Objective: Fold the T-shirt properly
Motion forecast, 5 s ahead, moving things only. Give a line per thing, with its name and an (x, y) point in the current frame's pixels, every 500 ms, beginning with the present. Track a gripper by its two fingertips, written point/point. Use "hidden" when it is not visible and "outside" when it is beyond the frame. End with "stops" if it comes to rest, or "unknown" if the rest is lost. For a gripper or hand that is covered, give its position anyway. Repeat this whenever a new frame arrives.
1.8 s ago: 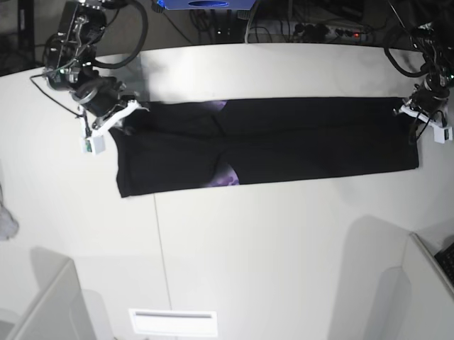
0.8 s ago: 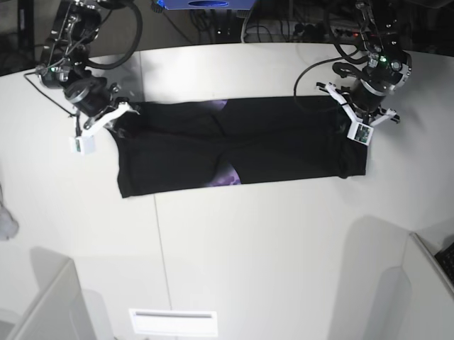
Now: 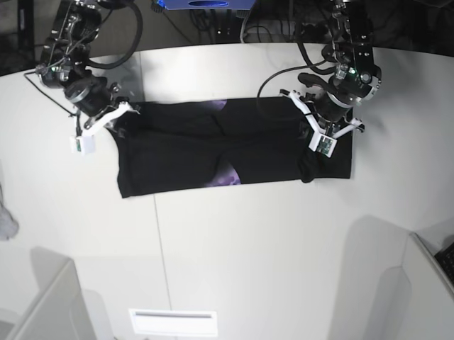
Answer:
robot's left gripper: (298, 138)/(295, 136) (289, 145)/(286, 144) (286, 147)/(283, 145) (275, 146)/(272, 144) (275, 146)/(272, 144) (284, 149)/(262, 141) (252, 150)/(224, 134) (363, 142)/(363, 142) (407, 118)/(407, 118) (406, 120)/(406, 120) (368, 133)/(368, 133)
robot's right gripper: (131, 141)/(131, 141) (131, 141)/(131, 141) (131, 141)/(131, 141) (131, 141)/(130, 141) (131, 138)/(131, 138) (131, 138)/(131, 138) (131, 138)/(131, 138) (129, 154)/(122, 153) (115, 176)/(97, 163) (143, 168)/(124, 158) (150, 158)/(141, 155)

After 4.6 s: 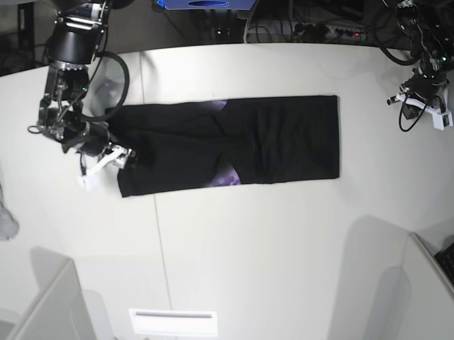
black T-shirt with sun print: (228, 144) (228, 143) (230, 142) (245, 142) (263, 142) (258, 144) (258, 150) (260, 149) (263, 149) stops
robot's left gripper: (406, 120)/(406, 120) (365, 132)/(365, 132) (342, 144)/(341, 144) (333, 140)/(333, 140) (333, 140)/(333, 140) (306, 146)/(306, 146) (303, 156)/(303, 156) (305, 154)/(305, 154) (318, 150)/(318, 149) (341, 132)/(341, 132) (389, 105)/(389, 105)
robot's right gripper: (145, 165)/(127, 157) (145, 156)/(143, 155) (152, 164)/(150, 163) (197, 170)/(195, 169) (245, 165)/(242, 165) (257, 170)/(254, 170) (256, 188)/(253, 188) (277, 180)/(274, 180) (277, 182)/(274, 182) (284, 176)/(281, 177) (289, 173)/(286, 173)

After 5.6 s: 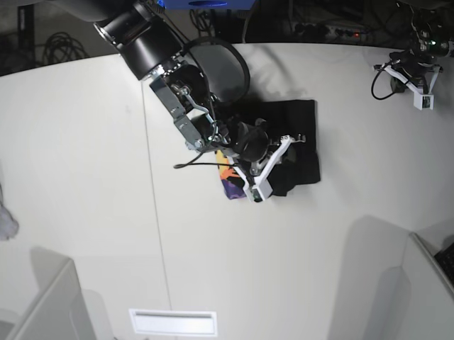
robot's left gripper: (392, 93)/(392, 93) (392, 93)/(391, 93) (393, 94)/(393, 94) (395, 95)/(395, 95) (394, 95)/(394, 95) (395, 96)/(395, 96) (395, 95)/(395, 95) (395, 97)/(395, 97) (376, 130)/(359, 126) (345, 144)/(316, 142) (317, 148)/(293, 148)
robot's right gripper: (291, 165)/(288, 165) (294, 171)/(291, 171) (301, 167)/(282, 168) (324, 160)/(305, 165) (347, 145)/(328, 155) (257, 190)/(257, 190) (308, 173)/(308, 174) (312, 162)/(311, 162) (211, 165)/(211, 165) (168, 141)/(167, 141) (156, 135)/(156, 135)

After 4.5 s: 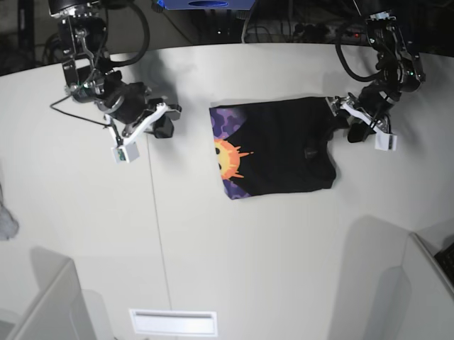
black T-shirt with sun print: (273, 147) (274, 147) (275, 145) (270, 141) (258, 136) (247, 141) (241, 142) (237, 140) (233, 135) stops
robot's left gripper: (345, 144)/(316, 142) (317, 148)/(293, 148) (308, 139)/(304, 140) (301, 145)/(296, 144) (284, 159)/(281, 154) (257, 165)/(256, 159) (242, 164)/(242, 158) (240, 168)/(240, 160) (228, 204)/(230, 161) (260, 260)/(244, 222) (294, 189)/(294, 189)
robot's right gripper: (168, 141)/(167, 141) (156, 135)/(156, 135) (155, 132)/(155, 132) (120, 122)/(119, 122) (100, 105)/(100, 105) (100, 91)/(100, 90) (104, 87)/(103, 87) (104, 89)/(104, 89) (104, 89)/(104, 89) (103, 98)/(103, 98) (109, 113)/(109, 113)

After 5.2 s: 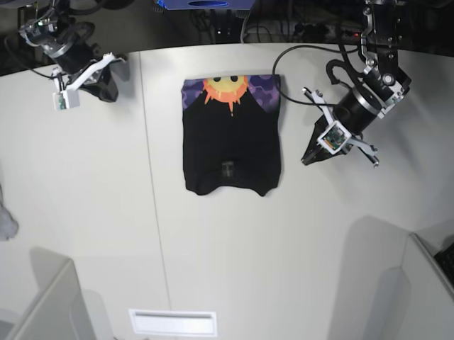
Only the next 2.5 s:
robot's left gripper: (306, 162)/(306, 162) (334, 97)/(334, 97) (343, 26)/(343, 26) outside outside (297, 1)/(296, 1)
robot's right gripper: (110, 106)/(109, 106) (99, 67)/(98, 67) (108, 8)/(107, 8) outside outside outside

